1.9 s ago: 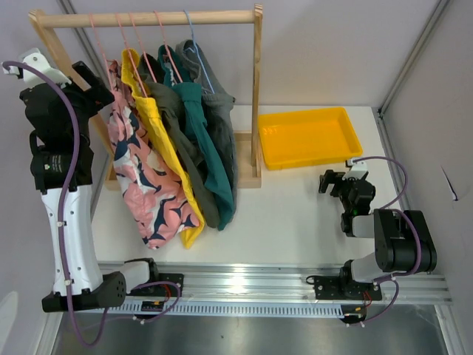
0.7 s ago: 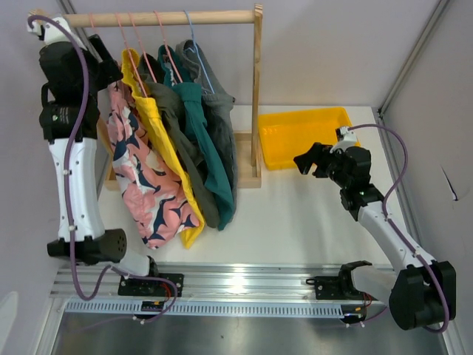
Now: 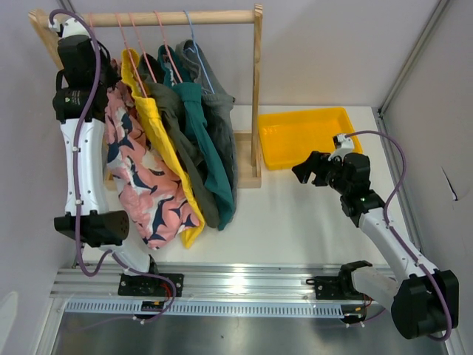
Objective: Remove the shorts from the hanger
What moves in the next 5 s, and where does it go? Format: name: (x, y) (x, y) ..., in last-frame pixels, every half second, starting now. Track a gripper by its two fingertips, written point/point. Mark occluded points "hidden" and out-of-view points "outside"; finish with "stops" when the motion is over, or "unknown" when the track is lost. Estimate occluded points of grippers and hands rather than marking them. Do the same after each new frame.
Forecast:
pink patterned shorts: (146, 170) (143, 163) (133, 155) (125, 152) (130, 162) (130, 162) (131, 161) (138, 177) (157, 200) (230, 219) (304, 164)
pink wire hanger: (108, 78) (98, 65) (87, 60) (83, 68) (90, 78) (89, 80) (86, 80) (103, 117) (104, 131) (102, 128) (109, 132)
robot's left gripper: (105, 71)/(109, 70) (105, 68)/(105, 68) (84, 54)/(84, 54) (90, 69)/(90, 69) (94, 76)/(94, 76) (94, 79)/(94, 79) (89, 78)/(89, 78) (109, 107)/(109, 107) (106, 126)/(106, 126) (102, 113)/(102, 113) (108, 121)/(108, 121)
robot's right gripper: (293, 168)/(311, 168) (290, 170)/(307, 169) (269, 159)/(289, 152) (182, 191)/(200, 160) (101, 206)/(120, 175) (111, 186)/(111, 186) (134, 251)/(134, 251) (133, 205)/(133, 205) (170, 194)/(170, 194) (246, 205)/(246, 205) (305, 71)/(305, 71)

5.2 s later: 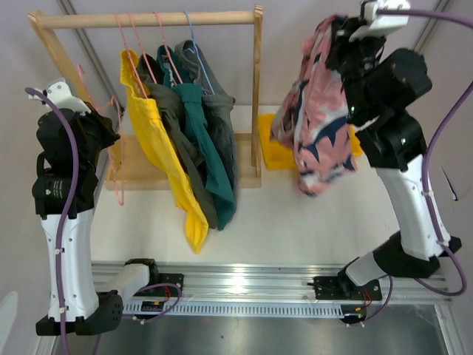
pink patterned shorts: (318, 111) (292, 100) (292, 127) (298, 127) stops
yellow shorts: (164, 151) (164, 151) (164, 151) (164, 151) (164, 151) (164, 151) (164, 151) (164, 151) (164, 151) (162, 151) (153, 151)
pink wire hanger: (108, 132) (109, 126) (95, 104) (83, 71) (99, 65) (98, 72) stops
robot's left gripper: (109, 120)/(109, 120) (109, 116)/(109, 116) (95, 93)/(95, 93) (86, 62)/(86, 62) (104, 57)/(104, 57) (101, 69)/(101, 69) (79, 81)/(104, 69) (97, 68)/(117, 63) (129, 77)/(145, 73) (135, 74)/(144, 71) (135, 72)/(135, 72)
robot's right gripper: (336, 21)/(336, 21) (320, 30)/(320, 30) (298, 106)/(304, 107) (275, 150)/(296, 152) (257, 182)/(278, 180) (251, 184)/(271, 180) (249, 186)/(269, 181) (247, 188)/(267, 183) (246, 189)/(266, 184) stops

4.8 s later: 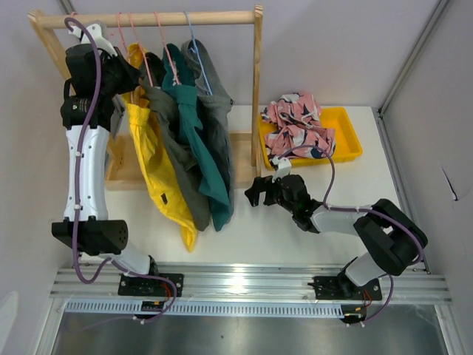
yellow shorts: (157, 152) (146, 148) (144, 151) (142, 153) (141, 154) (144, 161) (150, 173) (162, 198) (238, 193) (302, 120) (313, 116)
pink wire hanger: (130, 65) (117, 56) (114, 61) (112, 65) (110, 71) (111, 86) (117, 119) (111, 120) (115, 120) (120, 120) (121, 119)
robot's left gripper: (138, 72)/(138, 72) (124, 64)/(124, 64) (116, 68)/(116, 68) (121, 72)/(121, 72) (120, 77)/(120, 77) (118, 85)/(118, 85) (126, 114)/(126, 114) (115, 109)/(115, 109) (124, 113)/(124, 113) (127, 113)/(127, 113) (127, 110)/(127, 110)
robot's right gripper: (246, 192)/(265, 186) (231, 195)/(252, 184) (166, 172)/(195, 143) (109, 188)/(135, 159) (122, 172)/(122, 172) (147, 234)/(147, 234) (126, 162)/(126, 162) (179, 217)/(179, 217) (267, 140)/(267, 140) (322, 22)/(322, 22) (356, 2)/(356, 2)

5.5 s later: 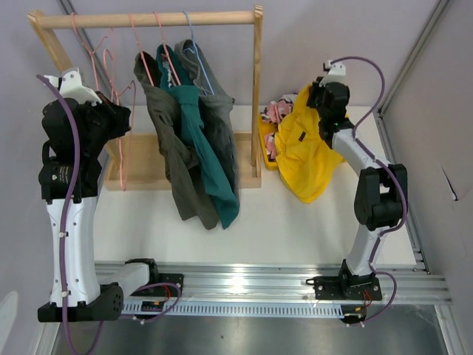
yellow shorts: (308, 146) (307, 150) (308, 158) stops
olive green shorts: (177, 148) (177, 148) (177, 148) (177, 148) (177, 148) (177, 148) (177, 148) (176, 148) (176, 148) (176, 148) (167, 134)
pink wire hanger: (121, 117) (115, 95) (108, 65) (110, 69) (112, 72) (116, 72) stops
yellow plastic tray: (309, 138) (309, 139) (311, 146) stops
robot's left gripper: (128, 110)/(128, 110) (124, 92)/(124, 92) (110, 57)/(110, 57) (111, 64)/(113, 63) (106, 70)/(118, 65) (117, 60)/(129, 57) (151, 66)/(160, 63) (150, 66)/(159, 63) (139, 65)/(149, 62) (145, 70)/(154, 67) (151, 66)/(151, 66)
robot's right gripper: (312, 89)/(312, 89) (287, 127)/(306, 131) (266, 160)/(287, 159) (263, 175)/(286, 169) (272, 181)/(296, 175) (273, 186)/(297, 179) (280, 188)/(304, 182) (280, 190)/(305, 184) stops

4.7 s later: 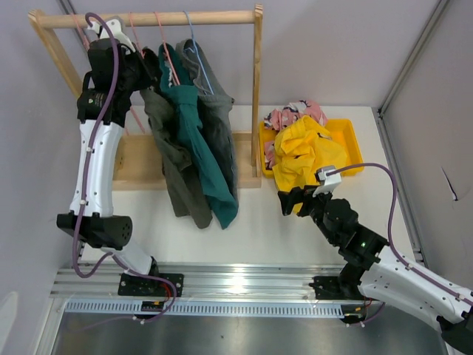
olive green shorts: (176, 146) (162, 127) (155, 124) (156, 131) (154, 133) (153, 135) (153, 141) (156, 135) (147, 135) (149, 138) (149, 140)
pink wire hanger: (105, 72) (105, 72) (101, 72) (99, 72) (98, 72) stops
pink wire hanger: (144, 61) (140, 52) (133, 52) (137, 59) (134, 63) (134, 64) (132, 70) (126, 60) (125, 65) stops
robot's left gripper: (151, 70)/(152, 70) (147, 58)/(147, 58) (139, 56)/(139, 56) (147, 67)/(147, 67) (143, 72)/(143, 72) (144, 72)/(144, 72) (143, 77)/(143, 77) (133, 61)/(133, 61) (132, 68)/(132, 68) stops
robot's right gripper: (279, 192)/(304, 186) (271, 189)/(297, 181) (175, 175)/(202, 148) (114, 183)/(140, 154) (122, 185)/(136, 170) (134, 183)/(134, 183) (138, 214)/(138, 214) (153, 267)/(153, 267) (139, 247)/(166, 219) (115, 185)/(146, 161) (129, 178)/(129, 178)

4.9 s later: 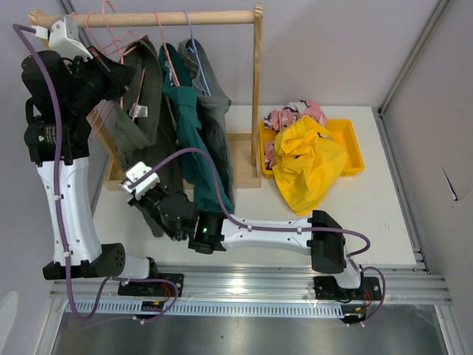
olive green shorts: (149, 137) (149, 155) (162, 181) (165, 186) (175, 180) (177, 195) (273, 202) (325, 89) (296, 125) (285, 139) (283, 142)
pink wire hanger: (125, 64) (123, 80) (120, 104) (128, 120) (132, 136) (125, 133) (127, 135) (127, 133) (125, 128) (121, 102) (126, 67)
robot's left gripper: (134, 69)/(134, 69) (129, 82)/(129, 82) (123, 97)/(123, 97) (137, 109)/(137, 109) (142, 130)/(142, 130) (129, 115)/(129, 115) (132, 123)/(132, 123) (131, 122)/(131, 122) (131, 119)/(131, 119) (124, 93)/(124, 93) (129, 53)/(129, 53)
robot's right gripper: (129, 176)/(129, 176) (140, 217)/(140, 217) (158, 248)/(158, 248) (155, 233)/(155, 233) (180, 111)/(180, 111) (177, 194)/(177, 194) (278, 105)/(278, 105) (351, 26)/(351, 26) (322, 95)/(322, 95) (299, 130)/(323, 135) (270, 176)/(295, 176)

